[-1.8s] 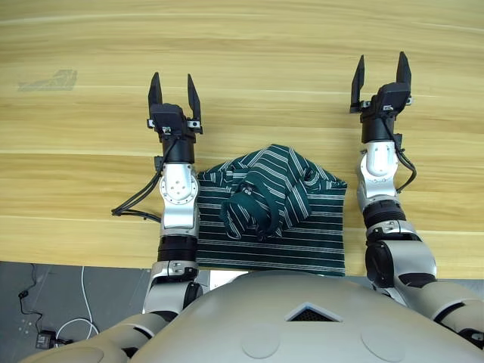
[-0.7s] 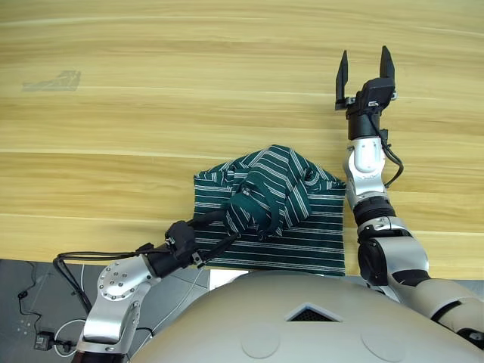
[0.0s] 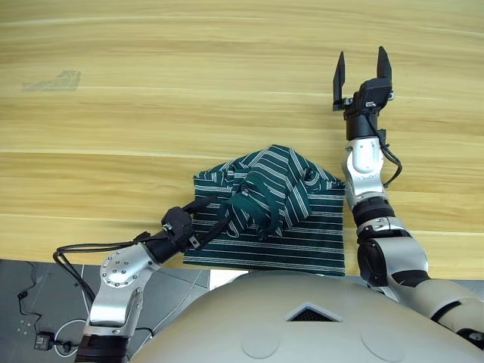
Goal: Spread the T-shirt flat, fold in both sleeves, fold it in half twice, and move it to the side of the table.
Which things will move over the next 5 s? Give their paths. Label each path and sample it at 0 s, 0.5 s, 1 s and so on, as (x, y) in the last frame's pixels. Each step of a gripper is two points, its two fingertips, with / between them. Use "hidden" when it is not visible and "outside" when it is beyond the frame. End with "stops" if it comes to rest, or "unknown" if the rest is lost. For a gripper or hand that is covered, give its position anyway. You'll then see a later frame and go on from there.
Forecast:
green striped T-shirt: (268, 216) (268, 216) (268, 216) (267, 215) (266, 213) (265, 211) (266, 210) (266, 209) (264, 206) (269, 148) (275, 77)
left gripper: (216, 197)/(230, 219) (225, 208)/(235, 225) (230, 209)/(231, 212) (248, 178)/(250, 181) (234, 154)/(237, 157) (240, 142)/(242, 145) (254, 137)/(256, 140) (257, 130)/(259, 133) (244, 121)/(247, 124) outside outside
right gripper: (342, 51)/(381, 46) (341, 51)/(380, 46) (340, 52)/(378, 47) (315, 91)/(355, 76) (277, 179)/(302, 149) (256, 206)/(276, 174) (247, 205)/(267, 177) (247, 205)/(266, 183) (252, 200)/(265, 191) outside outside

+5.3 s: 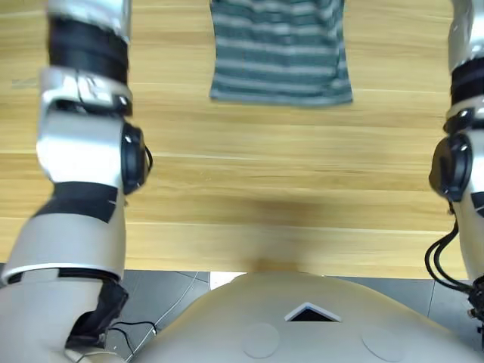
green striped T-shirt: (279, 34) (280, 76) (280, 119) (280, 131) (281, 132) (282, 129) (281, 135) (276, 147) (265, 148) (271, 150) (272, 149)
left gripper: outside outside (239, 189)/(237, 194) (221, 149)/(222, 169) (208, 119)/(211, 149) (208, 122)/(211, 147) (199, 131)/(202, 156) (187, 147)/(191, 170) (169, 143)/(175, 168) (89, 92)/(119, 123) (154, 126)/(178, 154)
right gripper: outside outside (324, 205)/(324, 199) (326, 187)/(330, 167) (333, 163)/(340, 134) (344, 143)/(351, 119) (341, 156)/(350, 133) (341, 175)/(349, 153) (346, 178)/(353, 153) (352, 135)/(371, 110) (345, 147)/(361, 123)

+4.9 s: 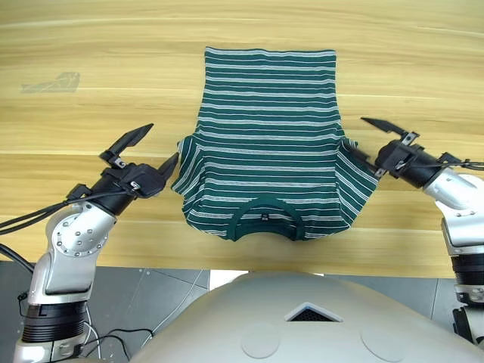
green striped T-shirt: (271, 150) (278, 148) (281, 149) stops
left gripper: (153, 124)/(178, 153) (161, 135)/(178, 161) (146, 122)/(166, 147) (135, 134)/(170, 147) (172, 170)/(174, 177) (185, 188)/(186, 193) (186, 190)/(186, 193) (197, 189)/(198, 191) (228, 188)/(229, 190) (256, 193)/(250, 190) (147, 138)/(139, 137)
right gripper: (342, 143)/(361, 118) (355, 163)/(362, 142) (354, 168)/(362, 147) (370, 124)/(387, 97) (391, 84)/(417, 53) (392, 82)/(418, 52) (389, 91)/(413, 63) (380, 99)/(403, 72) (370, 107)/(390, 81) (359, 116)/(379, 92) (386, 149)/(402, 138)

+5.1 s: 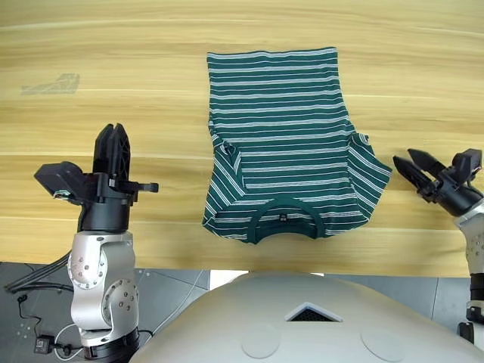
left gripper: (119, 124)/(110, 124) (134, 135)/(126, 135) (144, 139)/(135, 139) (149, 140)/(140, 140) (152, 142)/(144, 142) (156, 144)/(148, 144) (159, 146)/(151, 146) (164, 147)/(157, 147) (171, 155)/(165, 157) (180, 174)/(176, 178) (188, 193)/(186, 199)
right gripper: (394, 157)/(408, 149) (390, 171)/(395, 167) (389, 176)/(392, 172) (389, 175)/(394, 169) (381, 174)/(392, 164) (379, 168)/(388, 160) (383, 163)/(387, 160) (357, 169)/(360, 166) (344, 173)/(346, 173) (359, 170)/(359, 178) (374, 167)/(373, 184)

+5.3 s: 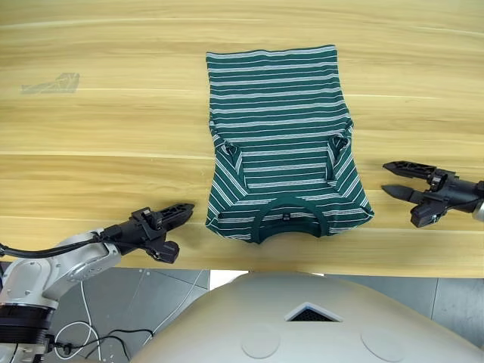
green striped T-shirt: (281, 146) (281, 146) (281, 146) (278, 146) (267, 146) (262, 155) (264, 162) (263, 125) (266, 114) (265, 111) (264, 108)
left gripper: (194, 205)/(192, 212) (209, 203)/(208, 212) (216, 204)/(215, 209) (216, 204)/(215, 207) (189, 203)/(188, 206) (174, 205)/(173, 210) (174, 191)/(172, 198) (174, 113)/(173, 120) (172, 82)/(176, 89) (133, 56)/(159, 69) (107, 39)/(151, 59)
right gripper: (383, 166)/(381, 187) (366, 177)/(366, 198) (360, 188)/(361, 200) (356, 197)/(357, 200) (358, 198)/(359, 196) (356, 206)/(356, 201) (353, 201)/(352, 195) (349, 117)/(350, 109) (348, 76)/(351, 69) (343, 69)/(350, 59) (337, 77)/(347, 66)

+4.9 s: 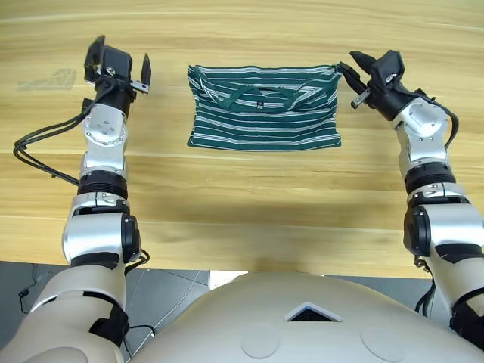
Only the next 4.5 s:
green striped T-shirt: (264, 108) (264, 109) (267, 110) (280, 152) (284, 159) (285, 159) (287, 159) (288, 160) (289, 159) (289, 155)
left gripper: (103, 36)/(146, 53) (124, 51)/(169, 84) (158, 67)/(197, 99) (169, 67)/(204, 103) (203, 102)/(229, 134) (213, 110)/(236, 141) (215, 109)/(238, 139) stops
right gripper: (340, 63)/(350, 52) (329, 135)/(334, 123) (316, 136)/(319, 123) (307, 197)/(305, 186) (302, 211)/(301, 201) (297, 202)/(297, 192) (291, 192)/(293, 181) (285, 182)/(289, 170) (294, 168)/(300, 155) (310, 144)/(317, 133)

